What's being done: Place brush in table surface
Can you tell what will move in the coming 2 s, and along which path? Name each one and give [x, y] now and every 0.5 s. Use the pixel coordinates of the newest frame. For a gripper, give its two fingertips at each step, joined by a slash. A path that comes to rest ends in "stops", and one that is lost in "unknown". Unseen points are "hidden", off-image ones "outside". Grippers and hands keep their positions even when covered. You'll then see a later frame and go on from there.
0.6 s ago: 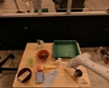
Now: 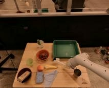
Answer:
white brush with black bristles: [60, 62] [59, 62] [58, 62] [58, 62] [57, 63]
robot's right gripper: [64, 66]/[64, 65] [63, 66]/[63, 65] [62, 66]/[62, 65] [62, 66]/[62, 65] [61, 67]/[62, 65]

